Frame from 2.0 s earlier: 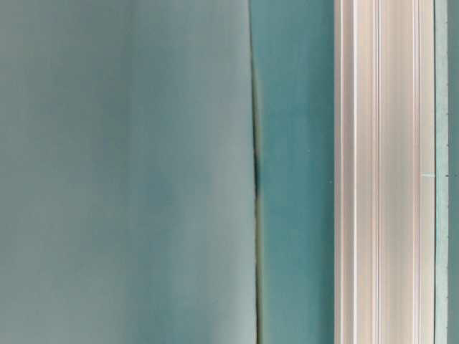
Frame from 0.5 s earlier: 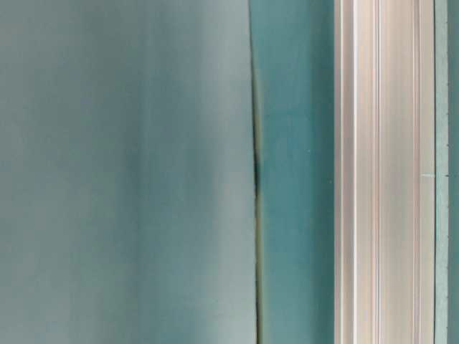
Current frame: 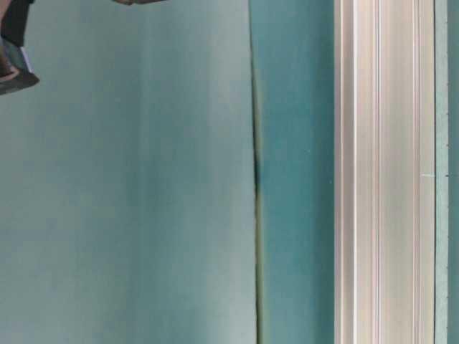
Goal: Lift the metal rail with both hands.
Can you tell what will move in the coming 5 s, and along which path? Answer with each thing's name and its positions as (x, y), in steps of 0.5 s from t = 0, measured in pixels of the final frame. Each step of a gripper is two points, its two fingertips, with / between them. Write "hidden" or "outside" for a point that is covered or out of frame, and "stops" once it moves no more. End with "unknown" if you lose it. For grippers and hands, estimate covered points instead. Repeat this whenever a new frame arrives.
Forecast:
silver aluminium rail: (384, 174) (384, 174) (384, 174) (384, 174) (384, 174) (384, 174) (384, 174) (384, 174) (382, 176) (309, 176) (213, 182)
left gripper: outside outside (312, 343)/(284, 343) (350, 340)/(319, 329) (394, 336)/(357, 315) (428, 338)/(382, 314) (434, 337)/(400, 320) (430, 337)/(405, 324) (422, 341)/(399, 329) (343, 343)/(325, 334) (244, 343)/(232, 343)
right gripper: outside (280, 0)/(257, 2) (307, 0)/(281, 14) (347, 0)/(318, 17) (388, 0)/(354, 18) (420, 0)/(378, 23) (426, 1)/(394, 19) (422, 2)/(398, 16) (421, 2)/(397, 16) (343, 0)/(324, 11) (244, 0)/(230, 13)

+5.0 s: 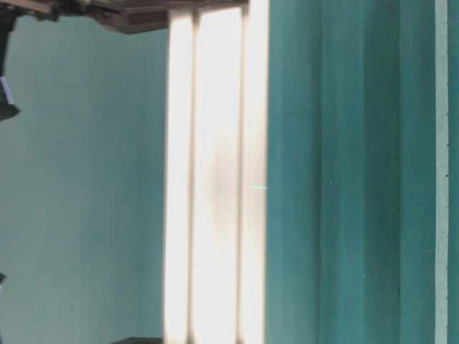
silver aluminium rail: (217, 182) (129, 178) (15, 172) hidden hidden hidden (70, 171) (136, 172) (244, 174) (350, 175) (369, 173)
left gripper: (247, 343)/(235, 343) (163, 343)/(154, 341) (48, 343)/(44, 340) outside outside outside (105, 332)/(95, 317) (169, 330)/(157, 315) (276, 327)/(260, 312) (379, 324)/(361, 309) (403, 321)/(383, 307)
right gripper: (248, 0)/(234, 13) (156, 0)/(147, 7) outside outside outside outside (97, 0)/(87, 7) (166, 2)/(154, 11) (279, 6)/(263, 17) (389, 9)/(370, 24) (407, 7)/(386, 22)

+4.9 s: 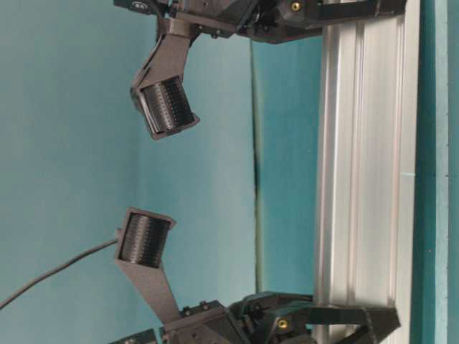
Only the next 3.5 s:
silver aluminium rail: (366, 172) (382, 175) (382, 176) (383, 175) (384, 174) stops
left gripper: (399, 320)/(379, 306) (421, 325)/(399, 312) (423, 325)/(400, 311) (424, 324)/(401, 311) (431, 317)/(395, 303) (380, 313)/(343, 306) (281, 313)/(259, 321) (183, 313)/(175, 336)
right gripper: (405, 6)/(384, 21) (416, 9)/(394, 24) (416, 8)/(394, 23) (417, 7)/(395, 23) (419, 6)/(396, 21) (373, 14)/(353, 29) (292, 30)/(278, 44) (210, 45)/(202, 60)

